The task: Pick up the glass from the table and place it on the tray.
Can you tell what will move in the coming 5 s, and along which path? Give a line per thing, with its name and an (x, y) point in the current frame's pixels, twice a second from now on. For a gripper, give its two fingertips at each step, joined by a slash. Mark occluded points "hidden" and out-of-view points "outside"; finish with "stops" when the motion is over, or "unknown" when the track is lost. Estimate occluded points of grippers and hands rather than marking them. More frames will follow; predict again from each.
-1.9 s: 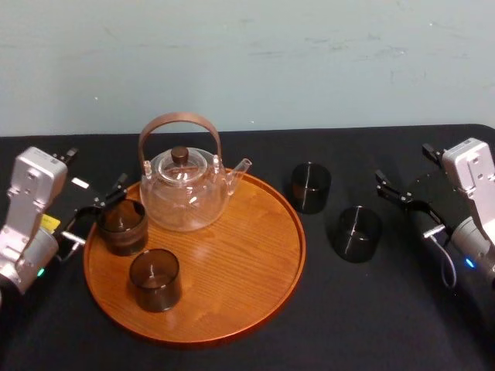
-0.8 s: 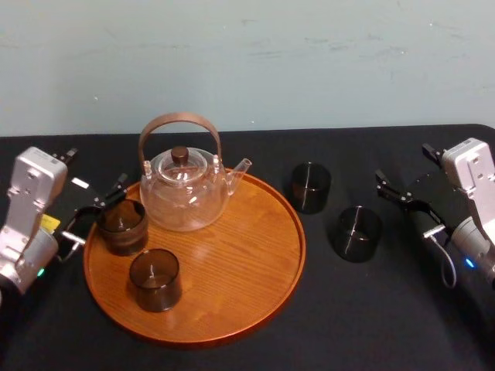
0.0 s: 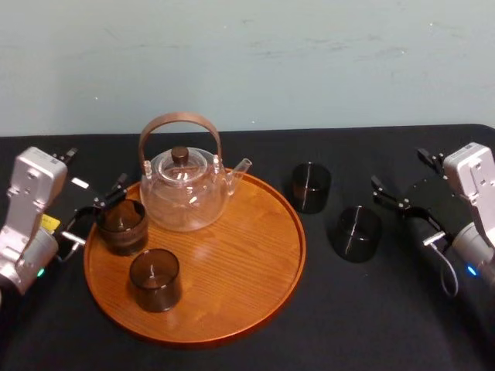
robot's right gripper: (376, 176)/(420, 152) (358, 202)/(400, 175) (346, 227)/(386, 201) (351, 237)/(391, 213) (356, 246)/(396, 223) (354, 244)/(394, 222) (342, 232)/(380, 210) (335, 233)/(371, 211) (329, 229)/(364, 206) stops

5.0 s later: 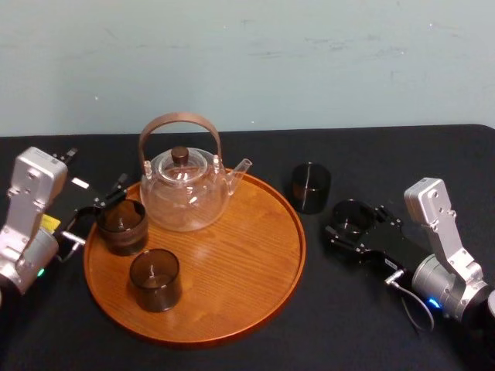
dark tinted glass: (351, 227) (347, 217) (309, 226) (270, 234) (248, 247) (237, 254) (231, 262) (226, 268) stops
robot's right gripper: (329, 227)/(361, 207) (326, 219)/(358, 196) (288, 223)/(319, 194) (246, 241)/(274, 209) (226, 254)/(252, 220) (215, 262)/(240, 229) (206, 271)/(231, 237) (203, 276)/(228, 242) (202, 281)/(226, 246) (202, 282)/(228, 244) (213, 263)/(241, 224)

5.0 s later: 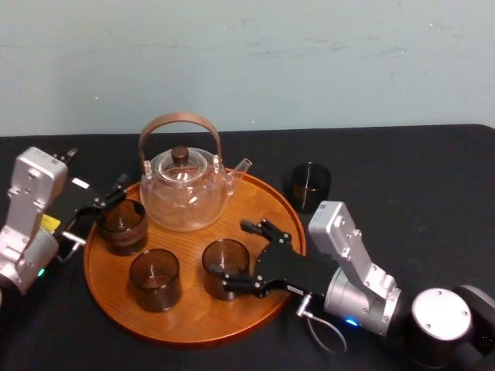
robot's right gripper: (213, 263)/(241, 224) (225, 253)/(254, 211) (255, 242)/(289, 202) (312, 230)/(350, 199) (343, 212)/(383, 189) (321, 206)/(356, 183) (313, 198)/(347, 175) (307, 187)/(340, 165) (299, 179)/(331, 157) (293, 179)/(325, 156) (294, 179)/(325, 157)

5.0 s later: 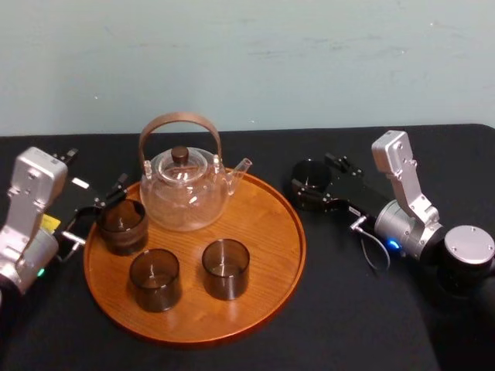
dark tinted glass: (311, 185) (311, 185) (311, 185) (311, 184) (310, 178) (301, 171) (283, 171) (266, 179) (257, 193) (254, 204) (254, 209)
robot's right gripper: (294, 179)/(325, 157) (295, 180)/(326, 159) (295, 180)/(326, 159) (296, 179)/(324, 160) (296, 175)/(324, 156) (290, 164)/(319, 141) (267, 168)/(295, 143) (250, 177)/(277, 151) (241, 192)/(267, 166) (240, 202)/(266, 176) (240, 206)/(265, 180)

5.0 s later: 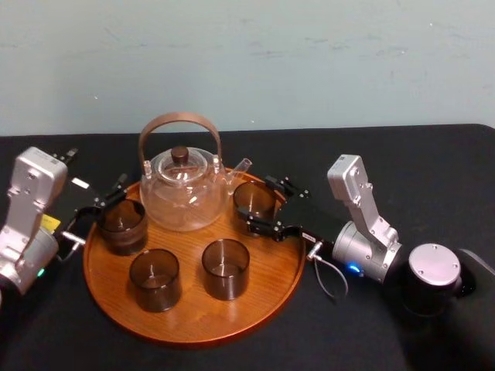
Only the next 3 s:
robot's right gripper: (240, 206)/(265, 180) (240, 206)/(268, 176) (254, 185)/(284, 155) (283, 171)/(316, 141) (336, 172)/(374, 146) (349, 172)/(389, 148) (348, 172)/(387, 148)

